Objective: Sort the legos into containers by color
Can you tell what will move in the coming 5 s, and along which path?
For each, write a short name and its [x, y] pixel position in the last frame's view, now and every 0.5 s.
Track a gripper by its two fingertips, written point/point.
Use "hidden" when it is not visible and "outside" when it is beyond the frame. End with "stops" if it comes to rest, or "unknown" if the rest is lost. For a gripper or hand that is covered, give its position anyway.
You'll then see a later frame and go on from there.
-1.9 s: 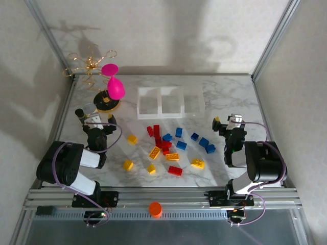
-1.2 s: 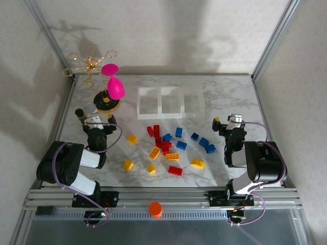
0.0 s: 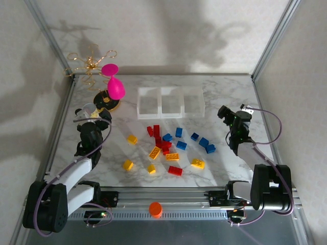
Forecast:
blue lego brick: [179, 132] [179, 132] hidden hidden hidden hidden hidden hidden [144, 105] stops
robot's left gripper: [87, 118]/[102, 109] [107, 120]/[122, 114] [118, 125]/[133, 120] [120, 126]/[135, 121] [121, 125]/[136, 120] [114, 123]/[128, 117] [111, 121]/[125, 114] [111, 120]/[125, 113] [116, 120]/[131, 114] [130, 126]/[145, 122] [136, 130]/[151, 126]
robot's right gripper: [225, 108]/[239, 117] [196, 111]/[212, 117] [174, 126]/[188, 128] [175, 130]/[183, 131] [175, 128]/[180, 129] [156, 110]/[162, 109] [145, 99]/[150, 98] [143, 96]/[153, 94] [157, 102]/[171, 101] [180, 126]/[196, 127] [187, 132]/[201, 133]

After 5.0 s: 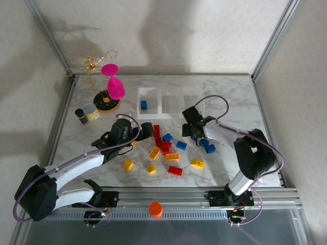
small blue lego brick: [195, 137] hidden hidden hidden hidden [153, 108] stops
robot's left gripper: [136, 130]/[151, 126] [135, 129]/[150, 125] [135, 129]/[150, 125] [131, 124]/[147, 120] [115, 121]/[130, 114] [115, 122]/[130, 114] [117, 121]/[132, 114] [124, 127]/[139, 122] [122, 132]/[136, 125] stops
robot's right gripper: [187, 132]/[200, 132] [186, 134]/[197, 134] [187, 136]/[193, 136] [177, 126]/[182, 125] [152, 104]/[157, 103] [144, 98]/[152, 96] [152, 104]/[163, 101] [167, 127]/[179, 126] [164, 140]/[176, 138] [163, 138]/[173, 136] [164, 135]/[171, 133]

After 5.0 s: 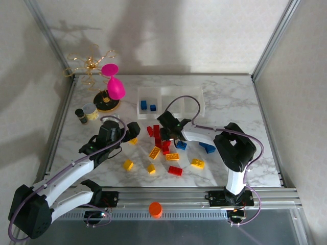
robot's left gripper: [121, 132]/[136, 125] [116, 128]/[131, 120] [112, 124]/[126, 116] [113, 122]/[127, 113] [117, 121]/[131, 113] [128, 127]/[143, 122] [131, 134]/[145, 129] [131, 134]/[145, 128] [130, 134]/[144, 128] [130, 134]/[144, 128] [125, 127]/[139, 120]
robot's right gripper: [164, 135]/[171, 134] [154, 113]/[161, 112] [146, 99]/[153, 98] [146, 96]/[156, 94] [155, 100]/[167, 97] [170, 125]/[184, 124] [176, 143]/[189, 143] [177, 149]/[190, 148] [177, 144]/[187, 143] [178, 143]/[186, 142] [170, 126]/[179, 125]

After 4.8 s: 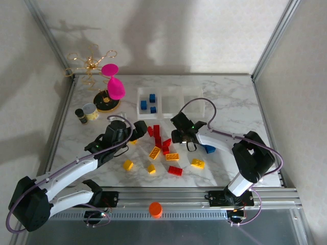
blue lego brick: [204, 142] [204, 142] [204, 142] [204, 142] [204, 142] [204, 142] [204, 143] [203, 144] [200, 146] [198, 148] [195, 148]
robot's left gripper: [129, 130]/[143, 124] [117, 125]/[131, 117] [115, 124]/[129, 115] [114, 122]/[128, 114] [125, 124]/[139, 118] [134, 131]/[148, 126] stops
robot's right gripper: [176, 137]/[185, 136] [158, 108]/[166, 107] [146, 95]/[156, 93] [145, 96]/[158, 93] [165, 106]/[180, 105] [182, 131]/[196, 131] [191, 133]/[205, 135] [191, 138]/[203, 139] [192, 143]/[204, 143] [189, 146]/[199, 145] [189, 147]/[197, 146]

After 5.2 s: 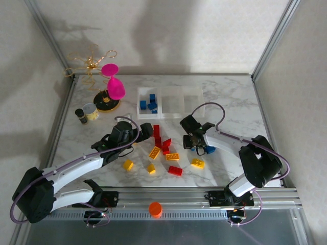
blue lego brick: [194, 147] hidden hidden [150, 101] [150, 101] [150, 101] [150, 101] [150, 101] [150, 101] [150, 101] hidden
robot's left gripper: [135, 131]/[150, 126] [126, 122]/[140, 116] [119, 122]/[133, 114] [121, 121]/[134, 113] [133, 124]/[148, 119] [144, 130]/[159, 127] [151, 135]/[166, 134] [149, 134]/[164, 132] [148, 133]/[163, 131] [139, 126]/[154, 121] [124, 123]/[138, 116]
robot's right gripper: [188, 145]/[196, 144] [166, 118]/[174, 117] [147, 99]/[155, 98] [145, 97]/[158, 94] [170, 107]/[185, 107] [196, 128]/[213, 132] [201, 144]/[216, 149] [193, 147]/[205, 149] [195, 147]/[204, 148] [181, 132]/[190, 132] [151, 109]/[160, 108]

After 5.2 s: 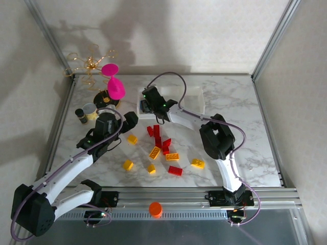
red lego brick: [167, 143] [167, 143] [167, 143] [167, 143] [167, 143] [166, 143] [168, 144] [169, 145] [170, 145] [171, 135] [170, 119]
robot's left gripper: [120, 123]/[134, 115] [118, 123]/[132, 114] [122, 126]/[135, 119] [129, 131]/[143, 124] [129, 131]/[143, 125] [128, 131]/[142, 125] [128, 131]/[142, 124] [128, 131]/[142, 124] [128, 131]/[142, 124] [128, 130]/[142, 124] [129, 122]/[143, 115]
robot's right gripper: [145, 104]/[154, 102] [143, 98]/[154, 95] [158, 115]/[171, 113] [162, 135]/[175, 134] [162, 139]/[174, 138] [163, 140]/[173, 139] [166, 140]/[175, 139] [166, 141]/[174, 141] [168, 140]/[172, 139] [170, 132]/[172, 132] [171, 100]/[173, 100]

